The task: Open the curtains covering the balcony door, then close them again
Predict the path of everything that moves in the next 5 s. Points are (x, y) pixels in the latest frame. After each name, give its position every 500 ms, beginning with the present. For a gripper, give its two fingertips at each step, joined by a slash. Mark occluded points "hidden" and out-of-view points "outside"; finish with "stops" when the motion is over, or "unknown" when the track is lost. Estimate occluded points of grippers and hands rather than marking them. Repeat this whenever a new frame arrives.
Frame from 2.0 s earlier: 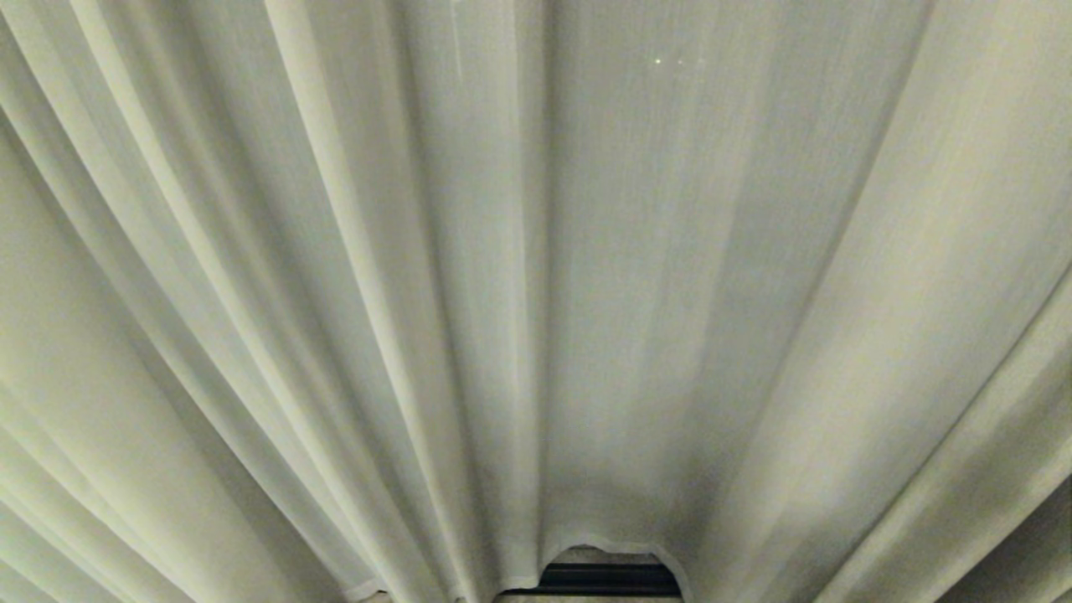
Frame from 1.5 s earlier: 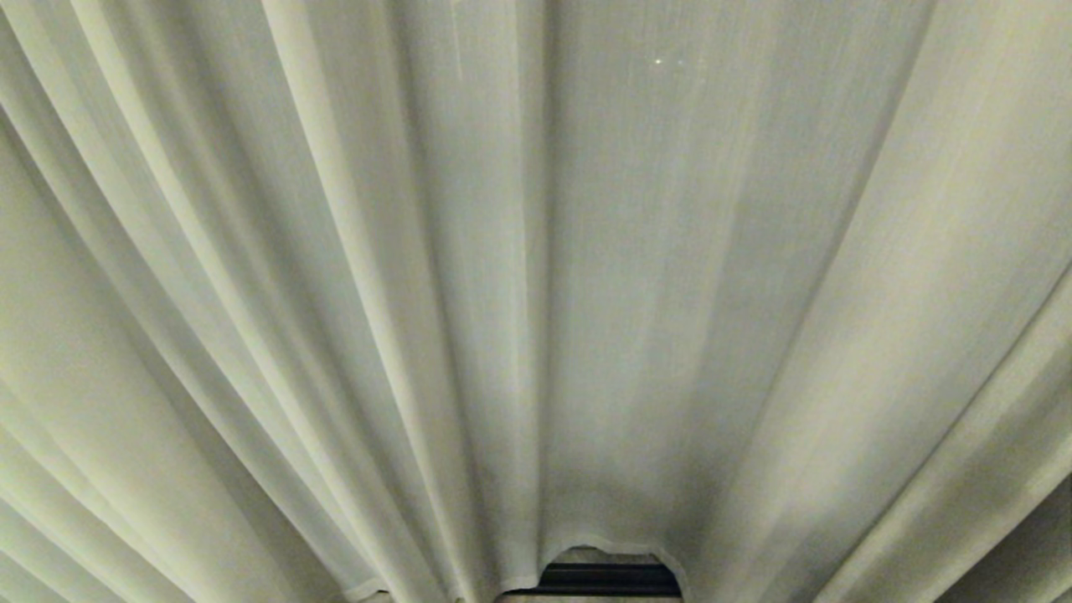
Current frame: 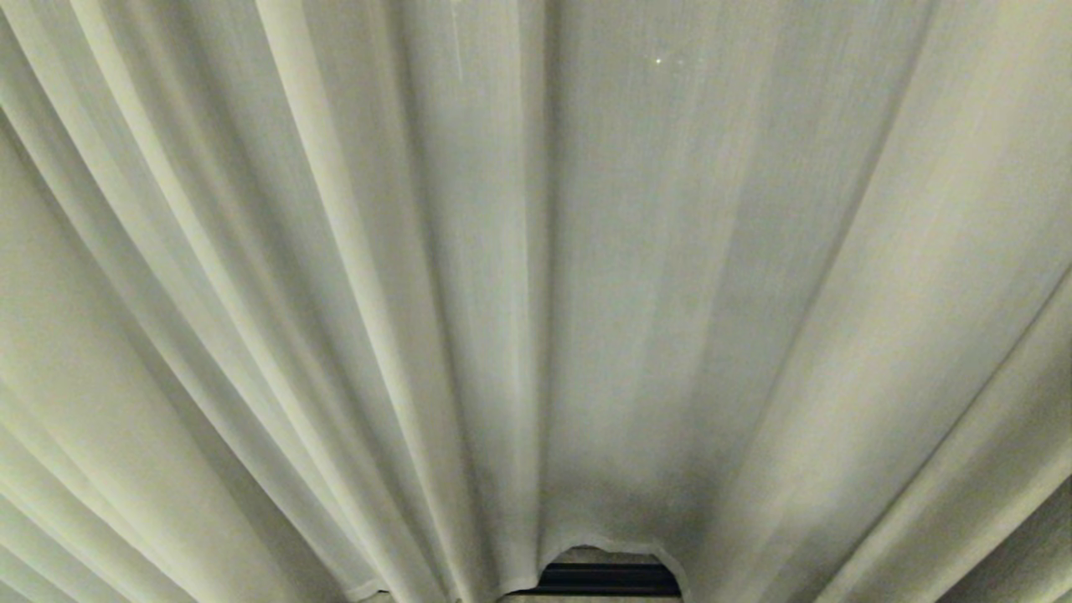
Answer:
beige curtain panel: (987, 497) (987, 497) (987, 497) (987, 497) (987, 497) (987, 497) (987, 497) (996, 502) (978, 441) (947, 392) (919, 364)
robot's right gripper: outside outside outside outside outside outside outside outside outside (1066, 52)/(1069, 54) (973, 62)/(977, 62)

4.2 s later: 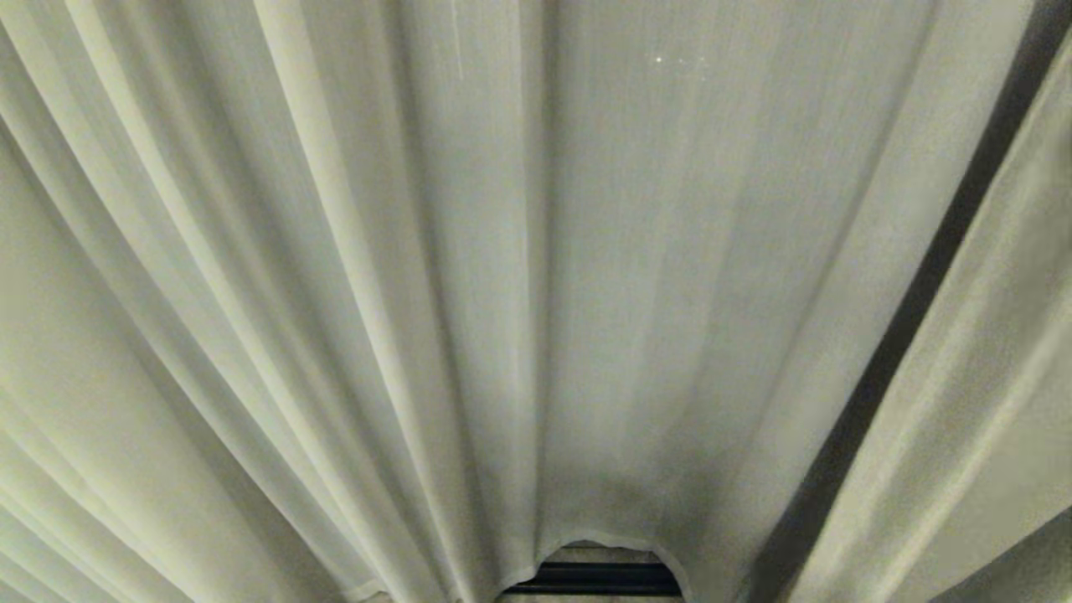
beige curtain panel: (968, 410) (933, 379) (916, 358) (909, 337) (883, 329) (856, 327) (846, 322) (835, 318) (822, 314) (810, 309) (801, 306)
robot's right gripper: outside (1028, 52)/(1032, 53) (932, 75)/(937, 75) (836, 82)/(840, 82) (760, 91)/(764, 91) (687, 100)/(691, 100) (651, 113)/(655, 112) (614, 126)/(618, 125) (588, 130)/(592, 129) (559, 142)/(562, 141) (526, 149)/(530, 147)

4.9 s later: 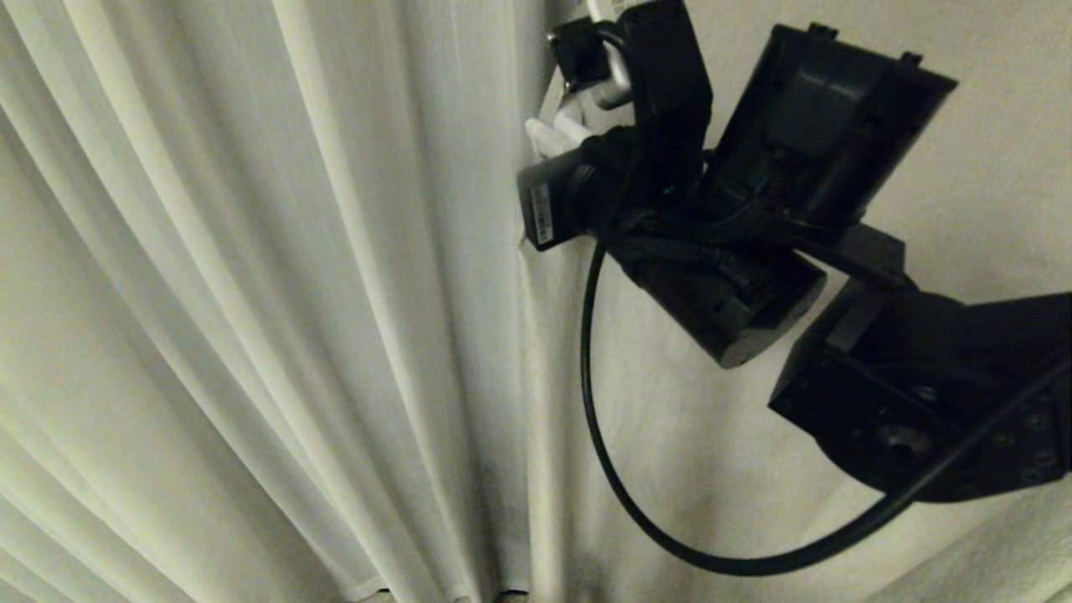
beige curtain panel: (802, 307) (791, 304) (781, 302) (771, 300) (771, 304) (794, 322) (854, 357) (878, 367) (820, 335) (761, 304) (704, 285)
robot's right gripper: (530, 147)/(534, 145) (498, 158)/(502, 157) (467, 175)/(471, 173) (441, 198)/(445, 197) (442, 195)/(445, 194) (524, 113)/(527, 112) (741, 122)/(744, 121) (874, 143)/(878, 142) (863, 144)/(925, 125) (874, 213)/(984, 177) (1021, 359)/outside

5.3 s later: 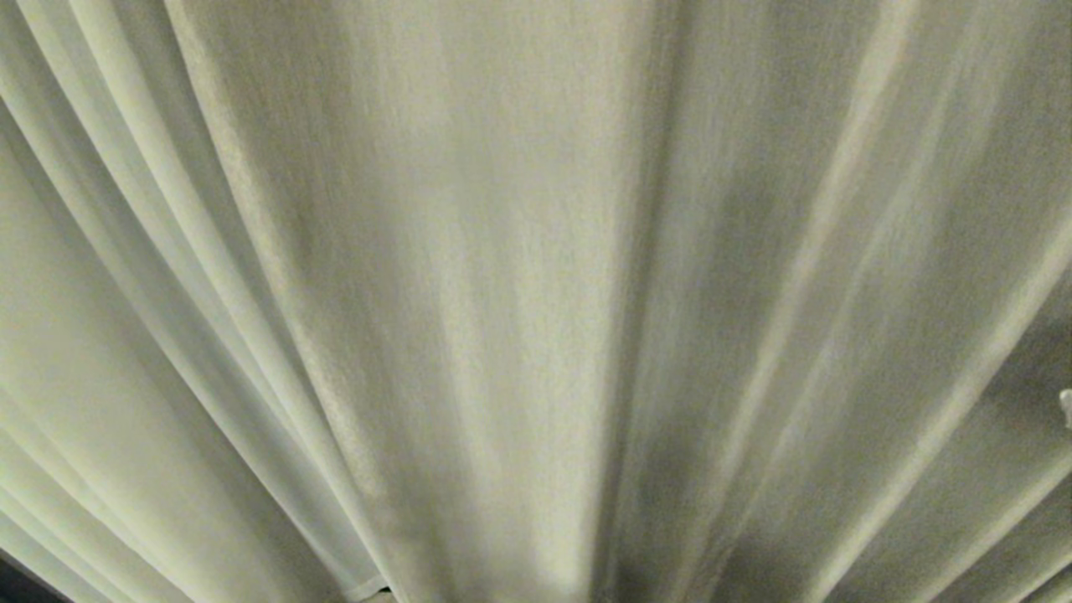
beige curtain panel: (673, 280) (641, 276) (623, 275) (587, 282) (561, 288) (553, 292) (547, 295) (549, 295) (561, 291) (586, 286) (621, 280)
beige curtain panel: hidden hidden (8, 591) (16, 585) (24, 578) (33, 570) (42, 563) (52, 554) (69, 527) (91, 483) (116, 418)
robot's right gripper: (1058, 400)/outside outside outside outside outside stops

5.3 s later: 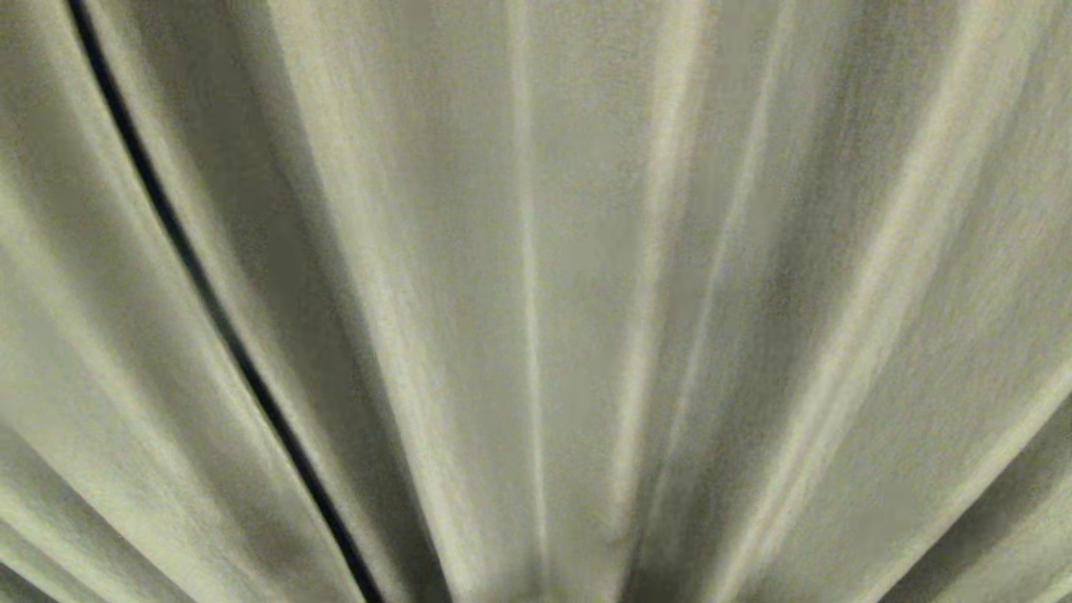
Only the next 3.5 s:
beige curtain panel: (641, 278) (701, 283) (772, 293) (835, 305) stops
beige curtain panel: (129, 375) (178, 331) (240, 310) (296, 299) stops

